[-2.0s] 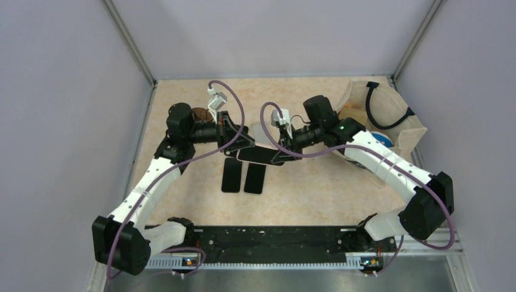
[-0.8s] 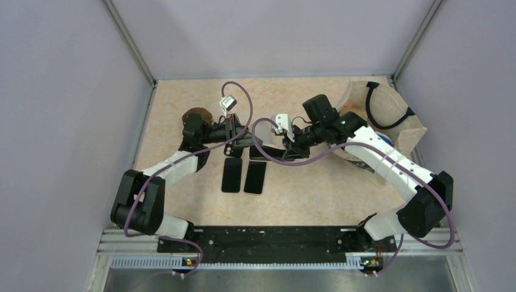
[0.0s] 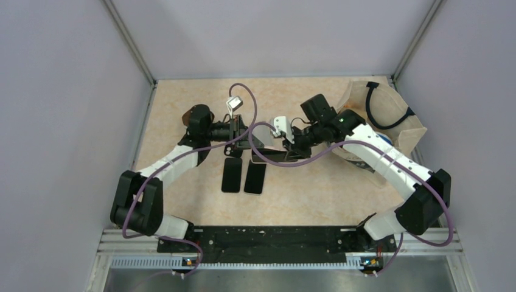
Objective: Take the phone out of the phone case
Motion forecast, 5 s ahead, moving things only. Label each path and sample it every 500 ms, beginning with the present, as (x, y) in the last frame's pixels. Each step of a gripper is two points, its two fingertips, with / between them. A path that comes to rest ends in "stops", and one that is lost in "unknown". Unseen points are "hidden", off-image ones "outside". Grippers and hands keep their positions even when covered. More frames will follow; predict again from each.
robot's left gripper: (264, 146)/(264, 145) (257, 136)/(259, 145) (246, 154)/(246, 175) (250, 152)/(251, 167) (253, 162)/(252, 164) (252, 167)/(251, 171) (253, 165)/(251, 168) (259, 165)/(259, 167) (260, 155)/(259, 164) (240, 159)/(236, 177) (242, 148)/(244, 162)
robot's right gripper: (284, 159)/(284, 157) (277, 160)/(277, 158) (279, 160)/(278, 158) (276, 160)/(276, 158) (277, 157)/(276, 156) (278, 166)/(277, 165) (279, 170)/(279, 169) (282, 171)/(282, 170) (281, 164)/(281, 162) (281, 159)/(281, 157) (279, 155)/(279, 154)

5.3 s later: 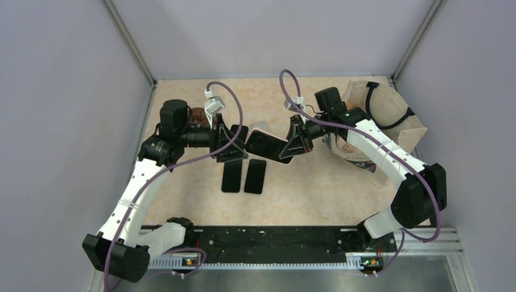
black smartphone: (269, 146) (270, 143) (273, 145) (276, 154) (275, 163) (273, 162) (269, 162) (266, 161) (255, 170) stops
pink phone case: (269, 146) (270, 143) (273, 145) (276, 154) (275, 162) (275, 159) (277, 154) (278, 150) (286, 136) stops
robot's left gripper: (245, 146)/(248, 154) (250, 145)/(252, 153) (266, 145)/(266, 146) (265, 161)/(266, 163) (269, 165)/(269, 167) (268, 164)/(268, 166) (268, 164)/(268, 166) (261, 163)/(261, 165) (247, 174)/(247, 175) (247, 174)/(247, 175) (251, 173)/(251, 174)
robot's right gripper: (279, 155)/(279, 154) (278, 153)/(278, 152) (280, 153)/(279, 151) (279, 142)/(279, 128) (275, 144)/(276, 133) (272, 150)/(273, 141) (271, 154)/(272, 145) (271, 141)/(271, 140) (281, 123)/(282, 123) (286, 125)/(287, 125) (280, 127)/(290, 126)

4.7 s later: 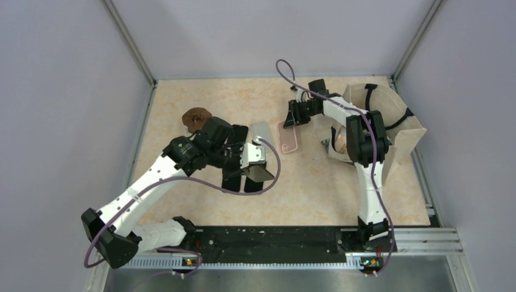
black smartphone: (256, 171) (263, 174) (280, 177) (288, 178) (287, 175) (287, 175) (287, 175) (289, 180) stops
robot's left gripper: (249, 172)/(249, 173) (255, 175)/(255, 176) (276, 172)/(276, 173) (282, 172)/(282, 173) (281, 171)/(281, 171) (279, 167)/(280, 170) (278, 165)/(281, 170) (277, 160)/(280, 168) (263, 139)/(269, 151) (215, 109)/(234, 122) (183, 118)/(208, 127)
robot's right gripper: (284, 127)/(288, 127) (281, 125)/(294, 121) (289, 109)/(304, 100) (294, 112)/(310, 102) (294, 113)/(310, 104) (295, 117)/(311, 108) (297, 117)/(313, 106) (299, 121)/(316, 110) (305, 110)/(324, 97) (323, 108)/(348, 95) (339, 123)/(366, 111)

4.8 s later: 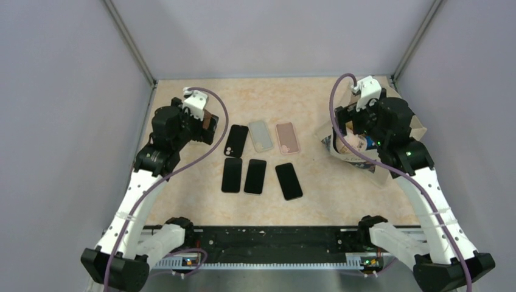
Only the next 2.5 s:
robot's left gripper: (191, 114)/(215, 125) (177, 126)/(203, 132) (176, 139)/(202, 143) (172, 137)/(198, 139) (175, 134)/(200, 136) (178, 134)/(203, 137)
robot's right gripper: (336, 117)/(364, 105) (345, 132)/(374, 123) (346, 140)/(375, 132) stops

